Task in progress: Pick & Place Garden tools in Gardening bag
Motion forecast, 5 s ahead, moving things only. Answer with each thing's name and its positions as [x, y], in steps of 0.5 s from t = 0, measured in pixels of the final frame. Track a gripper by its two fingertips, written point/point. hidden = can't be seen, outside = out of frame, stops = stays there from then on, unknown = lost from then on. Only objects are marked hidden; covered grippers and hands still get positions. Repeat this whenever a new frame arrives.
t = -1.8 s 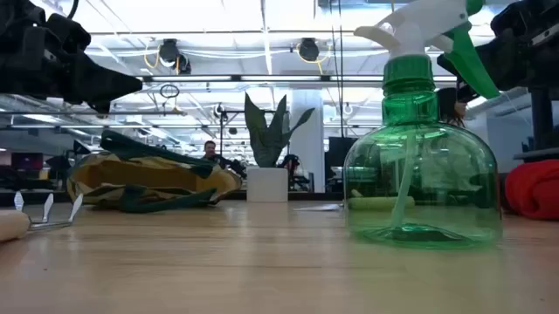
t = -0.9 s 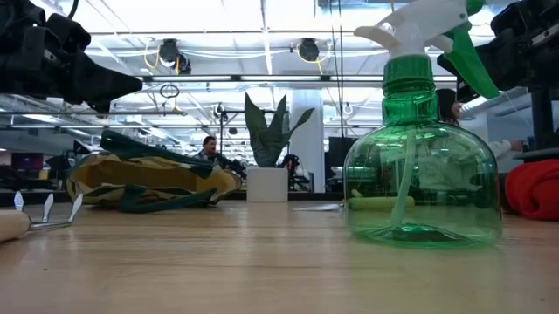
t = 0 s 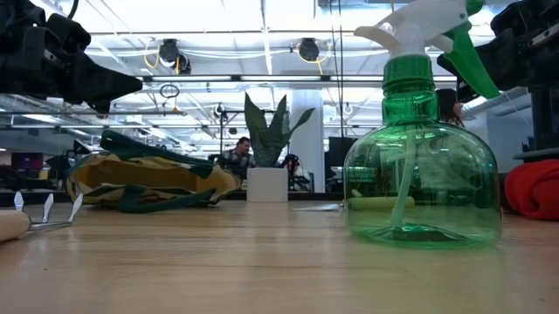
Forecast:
robot's left gripper: [141, 86]/[139, 84] [141, 86]/[139, 84] [141, 86]/[139, 84] [141, 86]/[139, 84] [143, 76]/[141, 74] [143, 73]/[141, 71] [143, 67]/[141, 65] [147, 72]/[141, 65] [148, 76]/[144, 68] [156, 80]/[151, 71] [173, 93]/[167, 86]
robot's right gripper: [440, 71]/[440, 72] [440, 71]/[440, 72] [440, 71]/[440, 72] [440, 71]/[440, 72] [440, 54]/[439, 54] [435, 48]/[433, 50] [439, 45]/[431, 52] [443, 43]/[433, 50] [442, 52]/[431, 59] [438, 45]/[428, 53] [437, 46]/[427, 54]

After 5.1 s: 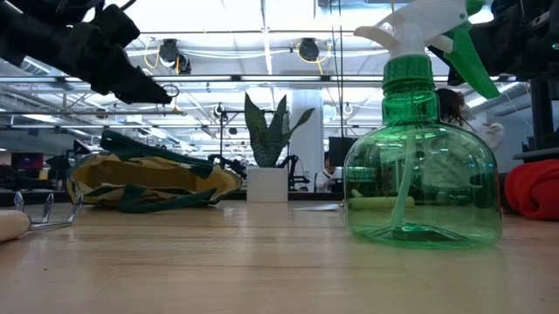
beige and green gardening bag: [153, 177] [153, 177] [153, 181] [152, 184] [152, 181] [152, 179] [152, 181] [153, 182] [154, 179] [157, 175] [160, 165]
robot's left gripper: [172, 99]/[165, 93] [167, 105]/[159, 101] [166, 142]/[162, 148] [166, 154]/[160, 164] [176, 130]/[169, 140] [172, 164]/[162, 180] [167, 156]/[159, 174] [163, 158]/[156, 175] [157, 166]/[156, 169] [159, 161]/[159, 162] [175, 128]/[174, 129]
robot's right gripper: [437, 46]/[427, 54] [437, 47]/[427, 54] [437, 49]/[427, 56] [437, 49]/[427, 56] [437, 49]/[427, 57] [436, 59]/[426, 66] stops

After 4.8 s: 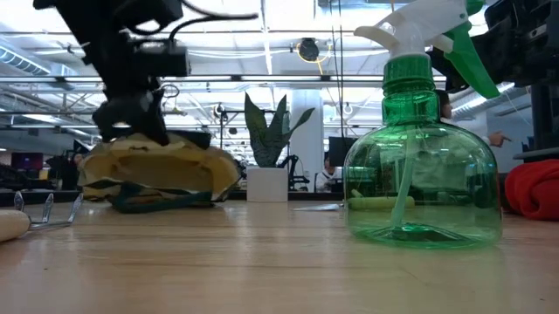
beige and green gardening bag: [158, 172] [164, 155] [169, 139] [175, 122] [170, 132] [171, 140] [177, 144] [182, 145] stops
robot's left gripper: [168, 141]/[168, 142] [183, 115]/[183, 115] [199, 72]/[198, 71] [193, 67]/[192, 66] [188, 69]/[187, 67] [185, 92]/[184, 91] [193, 107]/[191, 104] [195, 113]/[194, 111] stops
robot's right gripper: [435, 61]/[425, 68] [435, 61]/[425, 68] [435, 61]/[425, 68] [435, 61]/[425, 68] [435, 60]/[425, 67] [435, 60]/[425, 67] [435, 60]/[425, 67] [435, 58]/[425, 64] [435, 30]/[422, 39] [428, 21]/[414, 32] [402, 20]/[391, 33]

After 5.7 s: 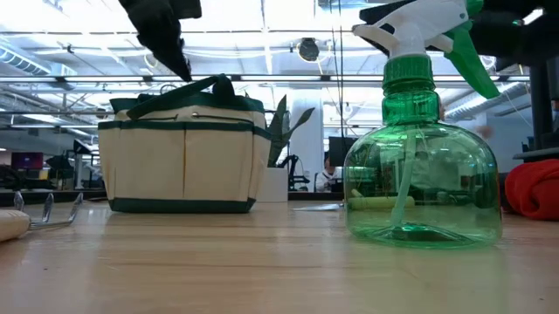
robot's left gripper: [189, 80]/[188, 77] [166, 71]/[167, 70] [146, 86]/[150, 87] [141, 110]/[145, 110] [137, 135]/[142, 136] [140, 152]/[145, 153] [143, 163]/[148, 165] [144, 179]/[149, 181] [143, 189]/[149, 191] [144, 193]/[149, 195] [147, 194]/[153, 195]
robot's right gripper: [352, 14]/[346, 26] [315, 35]/[318, 44] [301, 49]/[306, 58] stops

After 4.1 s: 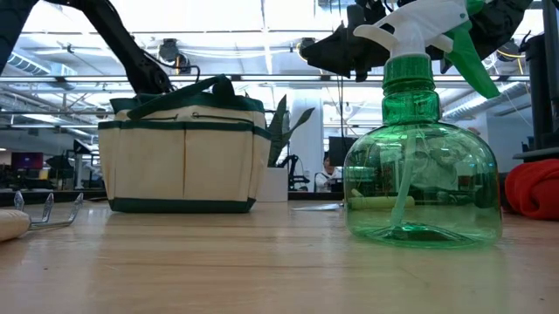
robot's left gripper: [143, 192]/[148, 194] [144, 193]/[149, 195] [147, 194]/[153, 195] [149, 194]/[151, 195] [149, 194]/[151, 195] [149, 194]/[151, 195] [154, 172]/[156, 173] [155, 143]/[158, 143] [156, 130]/[159, 130] [164, 111]/[166, 111] [176, 94]/[178, 92]

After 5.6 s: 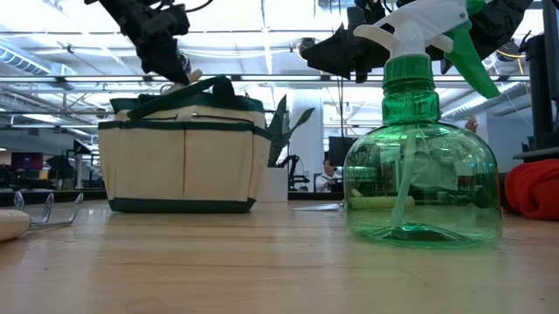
beige and green gardening bag: [184, 147] [184, 147] [184, 147] [184, 147] [184, 147] [182, 149] [179, 151] [176, 154] stops
wooden-handled trowel: [164, 102] [174, 79] [177, 67] [184, 79] [189, 116] hidden hidden hidden hidden hidden hidden
robot's left gripper: [186, 85]/[187, 83] [203, 59]/[203, 55] [206, 37]/[204, 33] [217, 60]/[215, 56] [222, 91]/[221, 89] [219, 129]/[217, 128] [212, 155]/[211, 155] [210, 174]/[208, 174] [210, 175]/[208, 175] [212, 174]/[208, 175] [214, 161]/[209, 160]

